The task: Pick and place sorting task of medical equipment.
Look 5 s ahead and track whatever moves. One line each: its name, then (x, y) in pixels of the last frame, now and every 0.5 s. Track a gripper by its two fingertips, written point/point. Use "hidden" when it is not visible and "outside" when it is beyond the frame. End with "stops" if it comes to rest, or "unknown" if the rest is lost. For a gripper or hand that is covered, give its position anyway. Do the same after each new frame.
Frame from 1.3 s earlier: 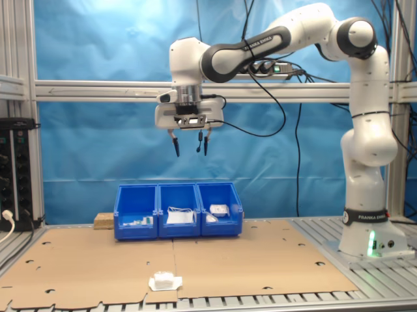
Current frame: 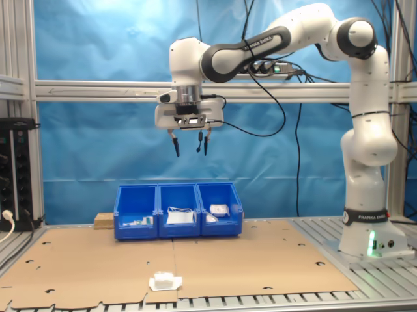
gripper: (179, 156)/(205, 155) (179, 156)/(205, 155) (179, 156)/(205, 155) (179, 156)/(205, 155) (179, 158)/(205, 157) (178, 178)/(204, 175) (174, 198)/(201, 194) (169, 216)/(197, 213) (160, 229)/(189, 228) (160, 243)/(189, 243) (159, 258)/(188, 259)

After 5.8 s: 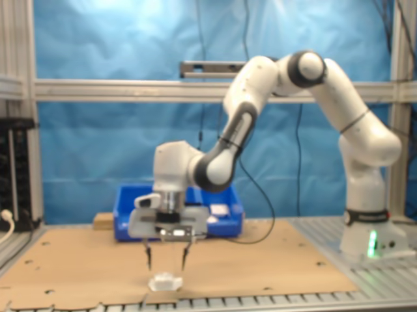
white wrapped gauze packet: (165, 281) (165, 281) (165, 281) (165, 281) (165, 281) (165, 281) (164, 281) (163, 280) (160, 269) (153, 229) (158, 179)
gripper: (151, 268)/(182, 269) (151, 277)/(181, 277) (150, 280)/(181, 280) (150, 279)/(180, 280) (150, 279)/(180, 280) (151, 280)/(181, 281) (156, 281)/(176, 281) (161, 280)/(167, 280) (159, 273)/(164, 274) (150, 228)/(155, 228) (156, 181)/(160, 182)

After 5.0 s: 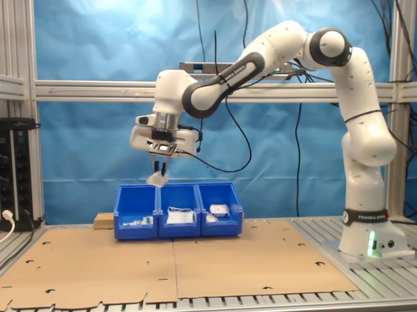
white wrapped gauze packet: (158, 179) (181, 175) (204, 170) (219, 173) (219, 173) (218, 173) (220, 191) (225, 218) stops
gripper: (156, 181)/(160, 182) (179, 164)/(182, 165) (206, 167)/(207, 167) (218, 173)/(220, 173) (219, 173)/(220, 173) (217, 172)/(218, 173) (217, 172)/(218, 173) (216, 172)/(218, 173) (215, 171)/(218, 173) (208, 161)/(212, 164) (196, 148)/(206, 150)

